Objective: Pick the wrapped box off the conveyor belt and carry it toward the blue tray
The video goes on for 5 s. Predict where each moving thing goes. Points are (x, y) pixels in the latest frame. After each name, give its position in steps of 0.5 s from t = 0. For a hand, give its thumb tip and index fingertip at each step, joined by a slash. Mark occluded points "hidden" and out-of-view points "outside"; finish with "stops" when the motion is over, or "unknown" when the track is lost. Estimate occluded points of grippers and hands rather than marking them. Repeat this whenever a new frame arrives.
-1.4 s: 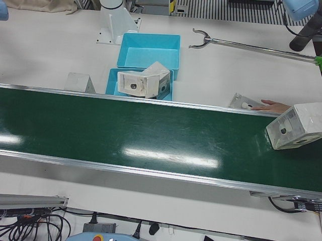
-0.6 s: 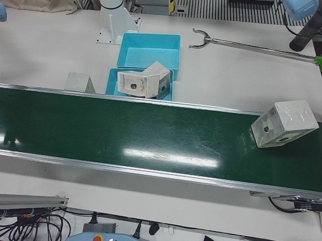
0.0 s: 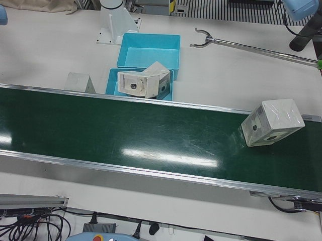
large plastic-wrapped white box: (273, 123) (262, 121) (252, 120) (242, 119) (232, 118) (222, 117) (212, 116) (202, 115) (192, 114) (182, 113) (171, 111)
small white carton: (138, 84) (125, 84) (112, 83) (102, 79) (96, 67) (96, 64) (98, 64) stops
white carton with label: (80, 87) (80, 87) (80, 87) (74, 88) (58, 91) (54, 91) (54, 91) (53, 91) (53, 91) (53, 91) (47, 87)
metal grabber with green handle: (265, 51) (256, 63) (247, 75) (241, 80) (239, 73) (238, 69) (237, 66) (237, 63) (189, 63) (140, 64) (132, 65)
human hand: outside outside outside (307, 89)/(307, 92) (310, 84)/(311, 89) (308, 82)/(309, 87) (306, 80)/(304, 86) (303, 78)/(299, 85) (254, 68)/(254, 75) (203, 58)/(207, 64) (196, 60)/(200, 67)

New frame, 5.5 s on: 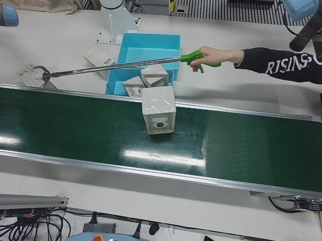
large plastic-wrapped white box: (158, 110) (148, 108) (138, 107) (129, 106) (119, 105) (110, 105) (101, 104) (92, 103) (83, 102) (74, 101) (66, 100)
small white carton: (100, 63) (100, 63) (100, 63) (100, 63) (100, 63) (100, 63) (100, 63) (99, 63) (98, 63) (98, 59) (110, 28)
white carton with label: (39, 82) (39, 81) (37, 79) (55, 61) (114, 44) (175, 36) (184, 42) (168, 47) (152, 53) (138, 57) (138, 58)
metal grabber with green handle: (127, 66) (119, 77) (121, 69) (148, 52) (207, 43) (261, 43) (262, 46) (233, 46) (204, 47) (181, 45) (200, 23)
white and black robot hand: outside (14, 66)/(10, 113) (31, 63)/(28, 108) (37, 73)/(32, 113) (39, 77)/(34, 118) (42, 77)/(38, 119) (51, 79)/(48, 117) (54, 80)/(51, 118) (57, 81)/(54, 120) (59, 82)/(57, 121) (63, 82)/(69, 119)
human hand: (191, 63)/(195, 71) (174, 84)/(176, 89) (177, 71)/(187, 80) (214, 55)/(223, 65) outside outside outside outside outside (240, 47)/(249, 57) (271, 35)/(275, 46)

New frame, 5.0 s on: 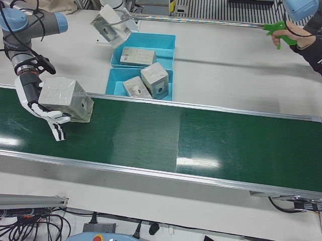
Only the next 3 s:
large plastic-wrapped white box: (66, 100) (68, 95) (81, 83) (99, 69) (116, 56) (120, 57) (119, 62)
small white carton: (111, 26) (138, 40) (144, 44) stops
metal grabber with green handle: (201, 21) (237, 27) (245, 33) (247, 39) (249, 44) stops
white and black robot hand: (63, 82)/(70, 119) (60, 79)/(62, 97) (73, 67)/(74, 81) (91, 53)/(92, 66) (108, 40)/(110, 52) (112, 28)/(116, 49) (113, 19)/(117, 49)
human hand: (273, 34)/(277, 45) (312, 43)/(308, 52) (308, 61)/(305, 66) (294, 81)/(293, 82) (280, 102)/(281, 99) (277, 107)/(278, 103) (278, 108)/(279, 104)

